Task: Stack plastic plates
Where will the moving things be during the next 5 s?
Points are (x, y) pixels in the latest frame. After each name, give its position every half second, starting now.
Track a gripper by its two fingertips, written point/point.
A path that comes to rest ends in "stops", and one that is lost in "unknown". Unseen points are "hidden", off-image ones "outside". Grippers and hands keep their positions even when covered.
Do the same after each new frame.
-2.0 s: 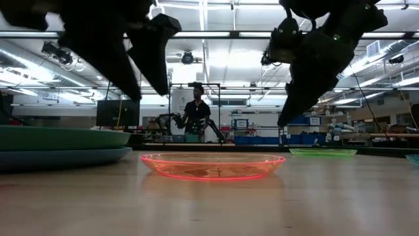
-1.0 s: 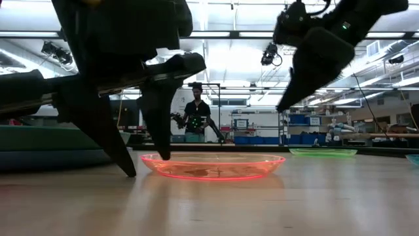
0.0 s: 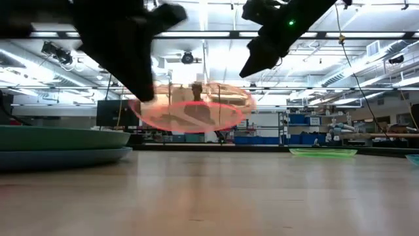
translucent orange plate: (192, 108) (100, 89) (63, 104) (26, 119) hidden hidden hidden hidden hidden hidden hidden
robot's left gripper: (147, 100)/(147, 100) (58, 80)/(57, 81) outside outside outside outside outside outside outside outside outside
robot's right gripper: (241, 76)/(247, 70) (223, 70)/(229, 67) (216, 67)/(220, 67) (216, 65)/(220, 66) (219, 69)/(223, 70) (219, 70)/(223, 70) (220, 73)/(225, 73) (218, 70)/(224, 71) (212, 64)/(219, 65) (210, 62)/(216, 64) (213, 68)/(218, 69)

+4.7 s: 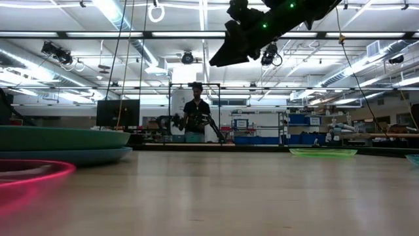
translucent pink plate: (10, 184) (21, 186) (33, 189) (43, 185) (54, 181) (60, 151) (44, 134) (29, 116) hidden hidden hidden
robot's left gripper: outside outside outside outside outside (4, 113)/(3, 113) (24, 38)/(24, 38) outside outside outside (87, 66)/(75, 74)
robot's right gripper: (210, 63)/(216, 65) (221, 77)/(226, 78) (236, 83)/(241, 83) (238, 81)/(243, 81) (235, 79)/(241, 79) (228, 73)/(233, 73) (223, 72)/(229, 71) (220, 71)/(226, 71) (218, 69)/(224, 69) (229, 82)/(234, 83) (274, 121)/(278, 116)

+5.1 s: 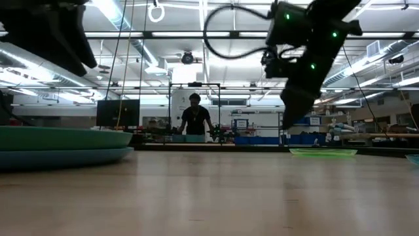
translucent lime green plate: (323, 152) (323, 152) (323, 152) (312, 148) (251, 121) (232, 101) (225, 85) (221, 80) (211, 78) (198, 78) (185, 79)
robot's left gripper: (93, 68)/(83, 75) (106, 74)/(97, 82) (103, 76)/(93, 84) (103, 76)/(90, 83) (119, 71)/(105, 77) (181, 58)/(170, 68) (208, 64)/(197, 71) (206, 65)/(198, 70) (203, 67)/(201, 69) (204, 66)/(203, 66) (175, 69)/(173, 70)
robot's right gripper: (283, 129)/(287, 123) (317, 150)/(319, 142) (331, 156)/(331, 152) (317, 148)/(317, 147) (269, 111)/(268, 110) (256, 86)/(256, 86) (255, 69)/(255, 69) (251, 61)/(251, 62) (245, 52)/(244, 53) (246, 48)/(242, 50) (251, 37)/(242, 43)

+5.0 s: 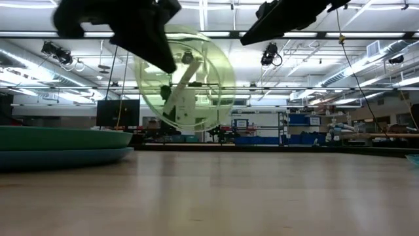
translucent lime green plate: (185, 79) (96, 75) (35, 79) (14, 91) (23, 108) (25, 122) hidden hidden hidden hidden hidden
robot's left gripper: (175, 69)/(173, 70) (86, 66)/(84, 67) (4, 67)/(0, 68) outside (17, 101)/(14, 102) (10, 112)/outside (38, 107)/(17, 116) (112, 71)/(98, 75) (133, 75)/(117, 83) (125, 78)/(107, 88) (133, 76)/(116, 86)
robot's right gripper: (251, 37)/(242, 43) (239, 51)/(234, 53) (233, 51)/(228, 54) (239, 54)/(235, 60) (244, 57)/(241, 63) (251, 51)/(246, 60) (253, 51)/(248, 59) (317, 96)/(312, 100) outside outside (310, 118)/(308, 129)

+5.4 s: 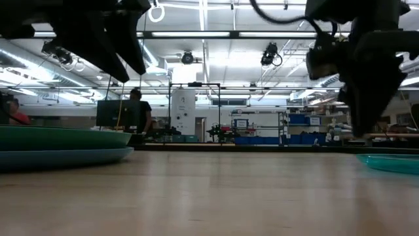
translucent teal plate: (409, 164) (409, 164) (409, 164) (407, 162) (387, 151) (334, 131) (299, 103) (285, 86) (276, 76) (279, 76) (272, 75)
robot's left gripper: (142, 73)/(126, 80) (148, 69)/(129, 77) (154, 73)/(135, 82) (146, 78)/(127, 86) (135, 65)/(110, 74) (188, 28)/(171, 40) (242, 50)/(224, 78) (256, 63)/(237, 91) (252, 71)/(243, 84) (249, 75)/(245, 81) (247, 73)/(243, 79)
robot's right gripper: (363, 131)/(358, 136) outside outside (417, 157)/(414, 162) (397, 161)/(396, 161) (326, 122)/(326, 122) (306, 110)/(306, 110) (290, 96)/(290, 96) (287, 95)/(287, 95) (288, 93)/(288, 99) (270, 62)/(270, 78)

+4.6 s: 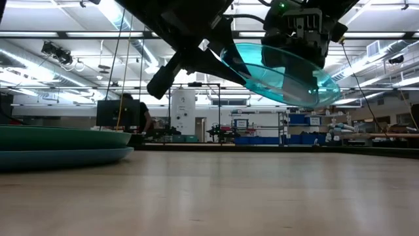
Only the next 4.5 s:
translucent teal plate: (280, 75) (270, 75) (213, 67) (156, 58) (78, 48) (19, 93) (27, 110) (27, 116) hidden hidden
robot's left gripper: (249, 75)/(245, 81) (243, 74)/(240, 80) (209, 71)/(206, 77) (132, 63)/(128, 70) (55, 43)/(50, 48) outside (23, 104)/(15, 111) (27, 92)/outside (38, 65)/(19, 74) (61, 81)/(57, 85)
robot's right gripper: (285, 90)/(286, 98) (266, 63)/(267, 79) (258, 74)/(259, 83) (241, 67)/(243, 75) (236, 63)/(238, 70) (239, 70)/(241, 77) (241, 73)/(243, 81) (242, 71)/(243, 80) (242, 70)/(243, 78) (243, 68)/(243, 77)

